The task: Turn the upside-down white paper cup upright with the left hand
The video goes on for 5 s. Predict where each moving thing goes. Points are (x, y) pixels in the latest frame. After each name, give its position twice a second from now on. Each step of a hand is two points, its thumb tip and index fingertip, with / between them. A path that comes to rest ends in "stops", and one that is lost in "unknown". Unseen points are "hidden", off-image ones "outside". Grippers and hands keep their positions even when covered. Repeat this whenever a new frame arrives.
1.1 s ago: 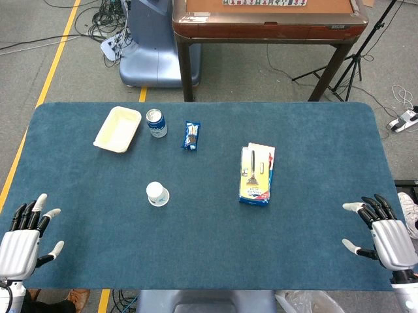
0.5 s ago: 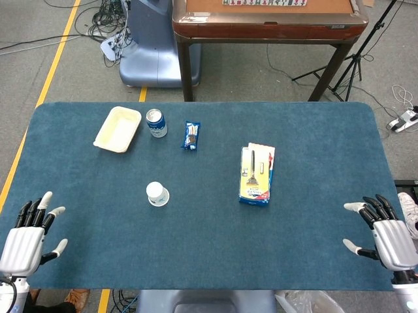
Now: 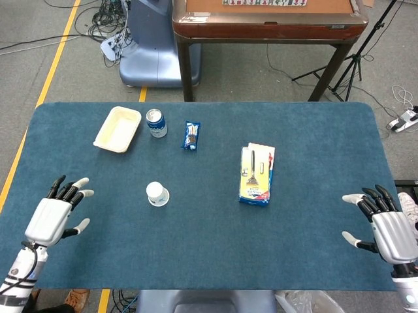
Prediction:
white paper cup: (157, 194) (157, 194) (157, 194) (157, 194) (158, 194) (160, 191) (156, 190) (145, 191) (136, 186) stops
left robot hand: (88, 220)/(93, 192) (124, 206)/(135, 177) (143, 202)/(155, 177) (148, 202)/(159, 180) (151, 199)/(159, 180) (152, 196)/(157, 178) (148, 195)/(152, 174) (135, 198)/(141, 170) (129, 197)/(138, 169) (132, 194)/(143, 167) (136, 194)/(145, 170)
right robot hand: (344, 233)/(344, 198) (342, 234)/(341, 199) (340, 234)/(339, 199) (344, 235)/(344, 200) (345, 236)/(346, 200) (346, 236)/(347, 201) (347, 236)/(347, 201) (348, 237)/(349, 202) (348, 238)/(348, 203) (349, 239)/(351, 203) (352, 239)/(353, 204)

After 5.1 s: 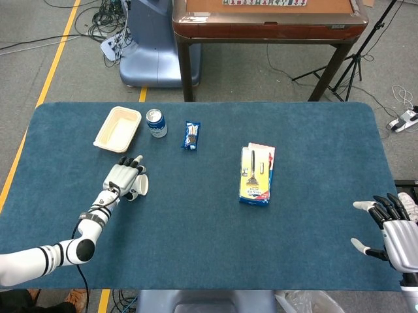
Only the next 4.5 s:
left robot hand: (137, 194)/(145, 171) (138, 194)/(145, 173) (141, 192)/(144, 173) (142, 189)/(144, 171) (143, 190)/(144, 172) (135, 195)/(132, 171) (124, 193)/(122, 161) (94, 189)/(91, 157) (80, 205)/(75, 173) (70, 226)/(65, 193)
right robot hand: (352, 239)/(354, 204) (353, 240)/(355, 205) (354, 240)/(356, 205) (354, 240)/(356, 204) (354, 240)/(357, 205) (353, 239)/(355, 204) (352, 239)/(354, 204) (346, 237)/(346, 201) (343, 237)/(342, 202) (341, 238)/(339, 203)

